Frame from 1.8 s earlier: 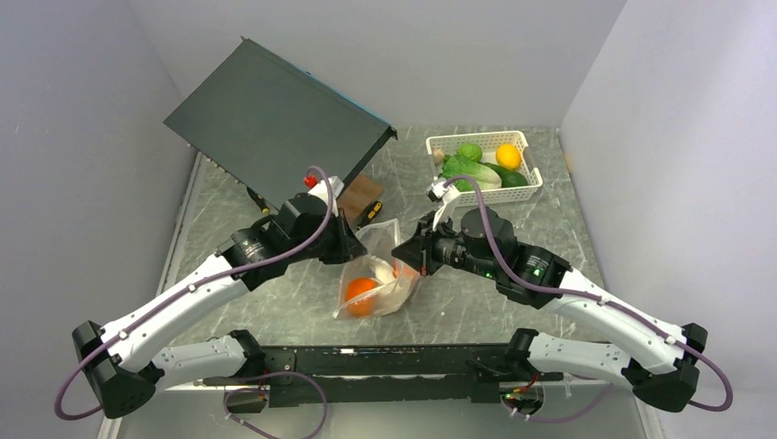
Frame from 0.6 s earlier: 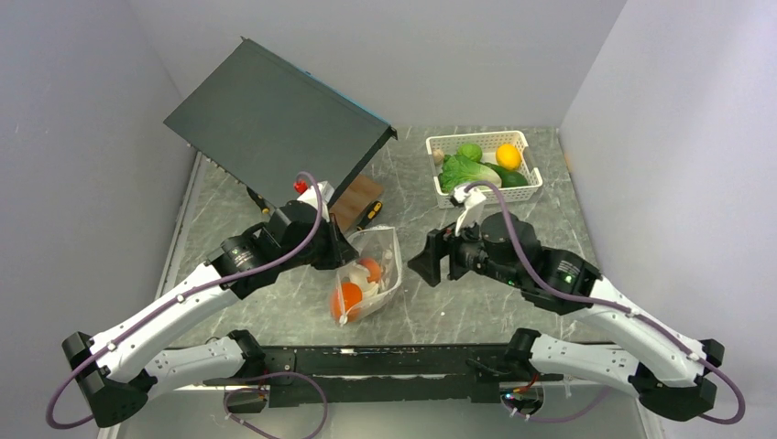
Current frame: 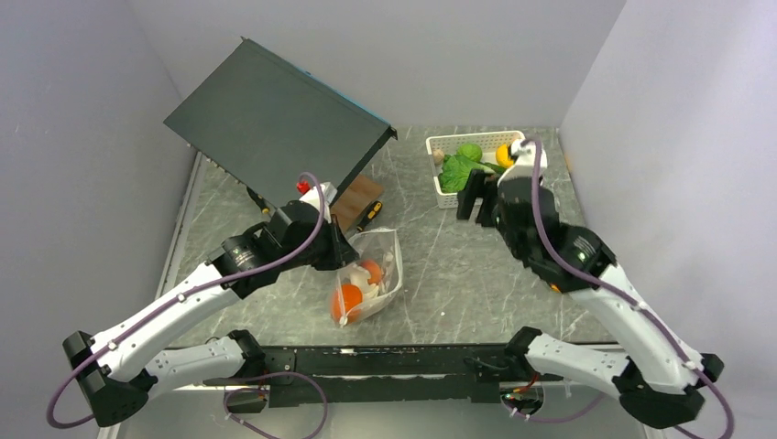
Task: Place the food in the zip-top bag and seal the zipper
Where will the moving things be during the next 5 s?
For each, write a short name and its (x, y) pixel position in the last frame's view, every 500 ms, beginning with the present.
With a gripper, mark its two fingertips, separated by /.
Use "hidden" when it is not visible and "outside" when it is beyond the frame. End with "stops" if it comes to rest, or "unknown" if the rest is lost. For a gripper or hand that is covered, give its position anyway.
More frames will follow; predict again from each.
yellow lemon: (509, 156) hidden (509, 156) (509, 156) (507, 160) (509, 157) (482, 143) (417, 185) (383, 242) (386, 255) (386, 265)
robot's right gripper: (460, 193)/(496, 195) (486, 155)/(514, 166) (488, 140)/(516, 148) (492, 144)/(520, 151) (493, 157)/(517, 163) (499, 157)/(515, 160) (475, 151)/(493, 155) (412, 196)/(427, 188) (384, 262)/(393, 246) (378, 258)/(398, 237) (380, 249)/(405, 226)

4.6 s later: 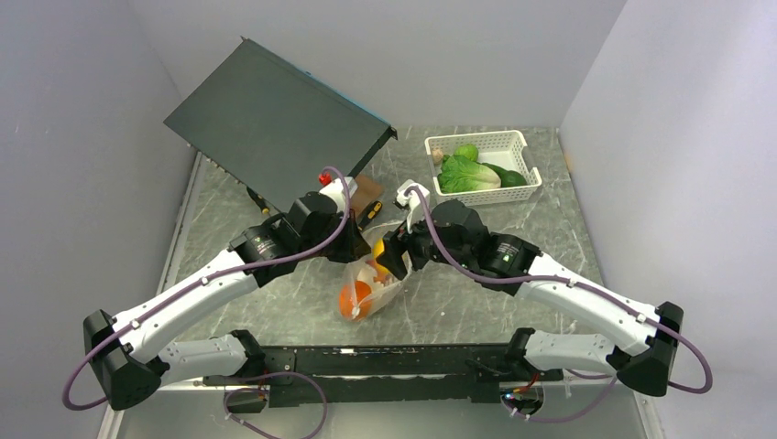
dark green avocado: (514, 179) (514, 179) (514, 179) hidden (514, 179) (512, 181) (510, 183) (510, 183) (509, 183) (506, 179) (495, 164)
robot's right gripper: (378, 258)/(399, 236) (382, 245)/(406, 223) (428, 181)/(458, 178) (484, 155)/(510, 166) (504, 166)/(527, 175) (506, 172)/(524, 179) (508, 172)/(512, 173) (499, 171)/(520, 177) (496, 181)/(521, 187) (497, 175)/(514, 179) (490, 149)/(507, 154)

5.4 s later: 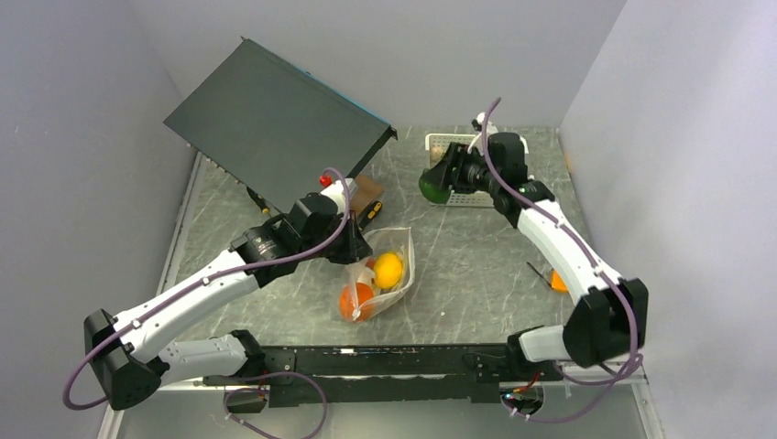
dark green avocado: (435, 186) (429, 226) (395, 249) (380, 252) (383, 285) stops
robot's right gripper: (426, 176)/(442, 179) (423, 223)/(435, 217) (387, 247)/(393, 232) (369, 258)/(380, 240) (367, 255)/(382, 231) (374, 219)/(398, 201) (436, 151)/(467, 152) (486, 149)/(511, 157) (499, 156)/(515, 160) (496, 172)/(512, 174) (499, 173)/(506, 174)

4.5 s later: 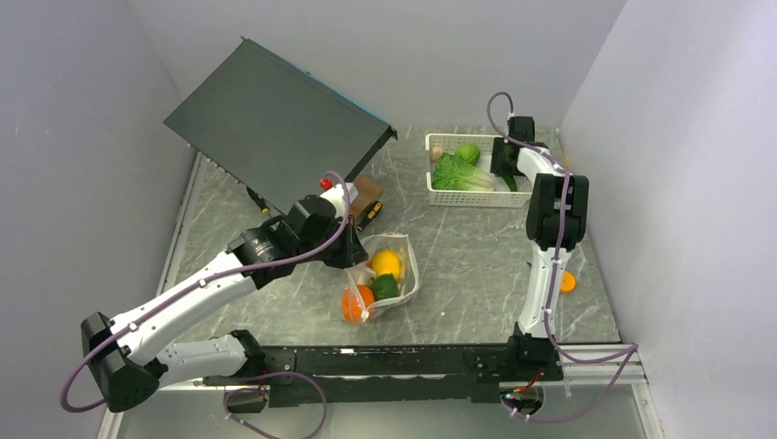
long green chili pepper: (505, 173) (504, 170) (510, 146) (470, 167) (418, 203) (412, 246) (407, 267) (402, 268) (401, 266) (397, 275) (395, 278)
orange fruit: (357, 303) (358, 303) (360, 304) (359, 303) (357, 301) (357, 301) (360, 300) (367, 298) (374, 296) (365, 301) (360, 301)
robot's right gripper: (496, 173)/(512, 174) (499, 173)/(506, 174) (510, 134)/(518, 135) (474, 141)/(480, 143) (411, 195)/(416, 196) (405, 234)/(408, 232) (396, 269)/(401, 267) (393, 265)/(401, 264) (379, 248)/(397, 250) (397, 245)/(411, 240) (406, 281)/(420, 274)

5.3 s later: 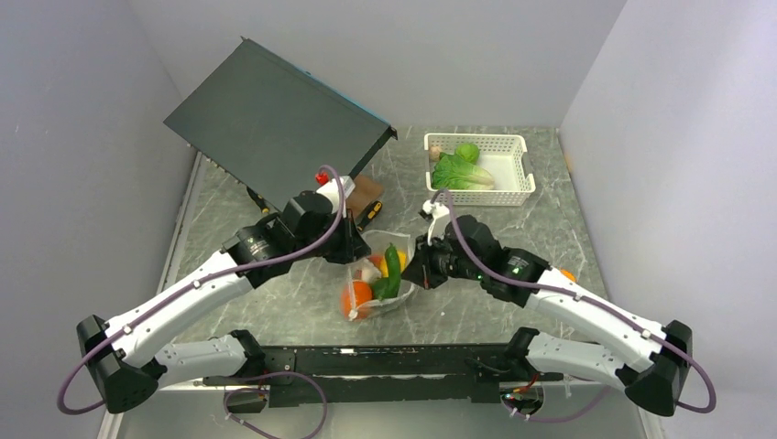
white plastic basket: (480, 170) (480, 170) (480, 170) (480, 170) (480, 170) (480, 170) (480, 170) (480, 170) (494, 172) (505, 171) (507, 171)
yellow lemon: (392, 263) (397, 272) (404, 283) (404, 284) (402, 277) (399, 269) stops
dark green avocado: (382, 289) (377, 292) (377, 304) (376, 307) (375, 300) (379, 295) (384, 292) stops
long green chili pepper: (392, 274) (368, 269) (361, 273) (360, 274) (358, 270) (360, 272) (364, 273) stops
round light green vegetable: (466, 153) (466, 153) (466, 153) (466, 153) (466, 153) (466, 153) hidden hidden hidden (489, 158) (489, 158)
green lettuce head: (463, 175) (463, 175) (463, 175) (463, 175) (463, 175) (463, 175) (463, 175) (463, 175) (480, 179) (495, 181) (498, 181)
small beige garlic bulb: (436, 153) (436, 153) (436, 153) (436, 153) (436, 153) (436, 153) (436, 153) (436, 153) (449, 158) (459, 163) (461, 164)
orange fruit: (358, 298) (353, 298) (352, 305) (350, 306) (350, 300) (356, 306) (364, 310) stops
reddish peach: (376, 266) hidden (409, 304) (407, 297) (408, 288) (405, 278) hidden hidden hidden hidden hidden
robot's right gripper: (402, 274)/(402, 274) (378, 263)/(378, 263) (378, 270)/(378, 270) (380, 272)/(380, 272) (374, 265)/(374, 264) (371, 270)/(381, 264) (422, 173)/(455, 174) (437, 162)/(452, 166) (450, 168)/(462, 171) (465, 160)/(484, 166) (479, 144)/(508, 149)

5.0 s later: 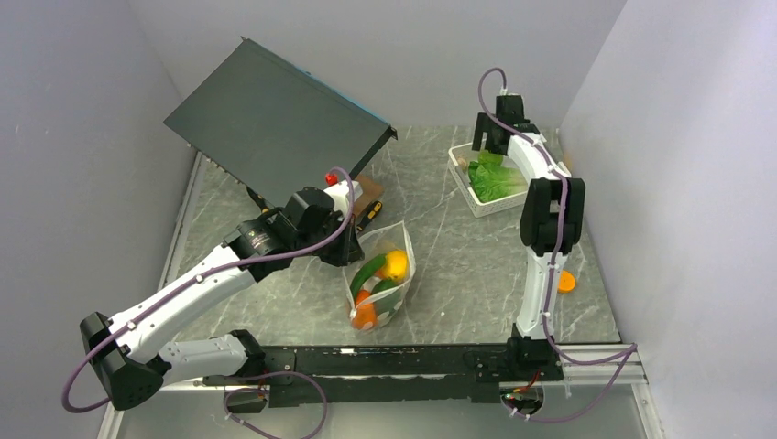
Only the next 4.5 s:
round light green vegetable: (489, 158) (489, 156) (485, 155) (475, 156) (411, 217) (391, 252) (393, 258) stops
robot's right gripper: (479, 148)/(508, 152) (482, 156)/(502, 158) (488, 140)/(506, 142) (467, 154)/(485, 158) (414, 223)/(424, 211) (388, 262)/(401, 246) (385, 256)/(408, 233) (391, 207)/(419, 191) (440, 155)/(468, 158) (464, 149)/(475, 153)

